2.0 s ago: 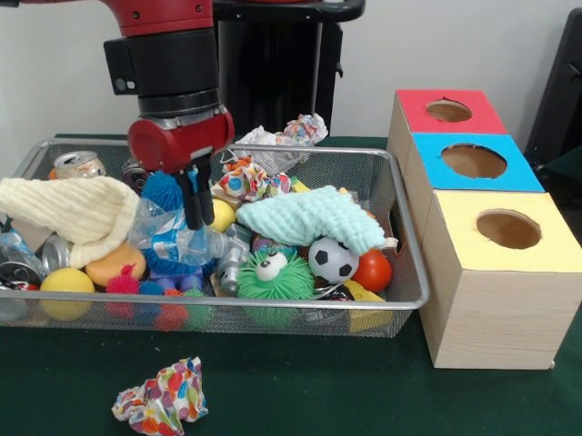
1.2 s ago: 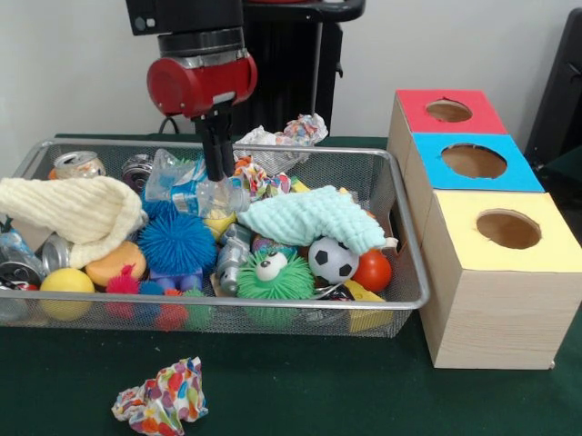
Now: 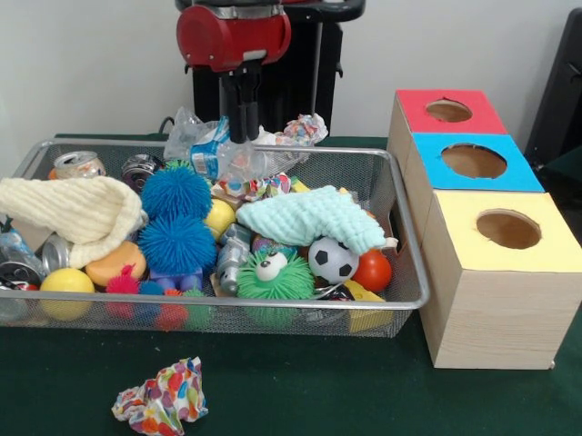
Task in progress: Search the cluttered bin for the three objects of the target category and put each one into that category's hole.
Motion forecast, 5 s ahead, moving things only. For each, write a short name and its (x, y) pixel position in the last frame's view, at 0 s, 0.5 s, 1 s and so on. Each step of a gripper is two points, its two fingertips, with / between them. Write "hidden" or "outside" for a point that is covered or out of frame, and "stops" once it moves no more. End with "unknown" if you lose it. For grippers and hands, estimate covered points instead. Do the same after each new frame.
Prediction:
crushed clear plastic bottle with blue label: (216, 152) (227, 146) (244, 141) (263, 135) (284, 128) (302, 124) (320, 120) (331, 117) (334, 116) (354, 162) (361, 192)
gripper: (245, 141)/(245, 141) (255, 137)/(255, 137) (266, 135)/(266, 135) (289, 126)/(289, 126) (310, 120)/(310, 120) (327, 116)/(327, 116) (345, 111)/(345, 111) (364, 107)/(364, 107) (359, 103)/(359, 103) (399, 96)/(399, 96) (427, 91)/(427, 91)

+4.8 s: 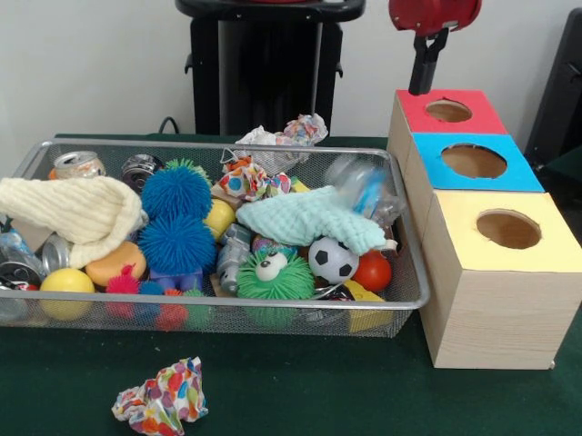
crushed clear plastic bottle with blue label: (366, 190) (355, 194) stops
gripper: (415, 93)/(415, 93) (430, 89)/(430, 89) (436, 86)/(436, 86) (401, 89)/(401, 89) (356, 88)/(326, 91) (330, 86)/(297, 87) (316, 87)/(282, 88) (288, 103)/(253, 103) (279, 115)/(240, 111) (264, 121)/(225, 115) (262, 128)/(222, 121)

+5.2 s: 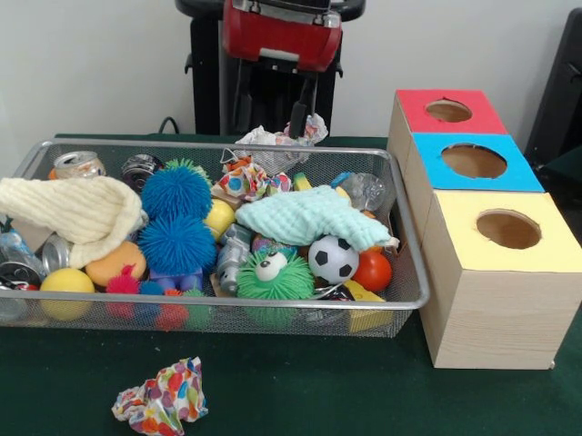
gripper: (281, 134)/(241, 128) (320, 142)/(280, 140) (309, 148)/(267, 148) (297, 157)/(256, 157) (331, 158)/(294, 160) (344, 164)/(312, 166) (342, 185)/(311, 188) (343, 193)/(314, 196) (336, 174)/(306, 176) (324, 135)/(291, 134) (347, 123)/(318, 123)

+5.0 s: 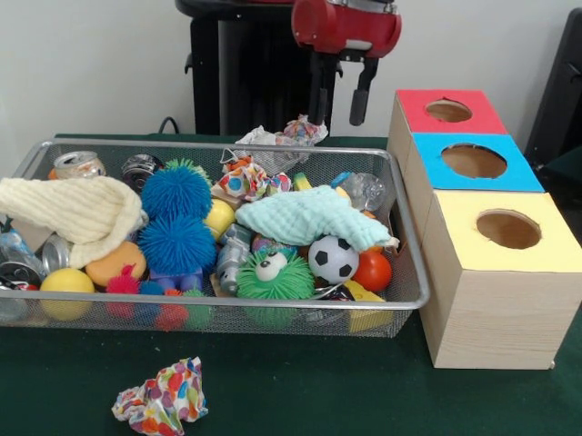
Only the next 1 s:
gripper: (355, 122)/(327, 123) (376, 122)/(352, 124) (378, 140)/(354, 143)

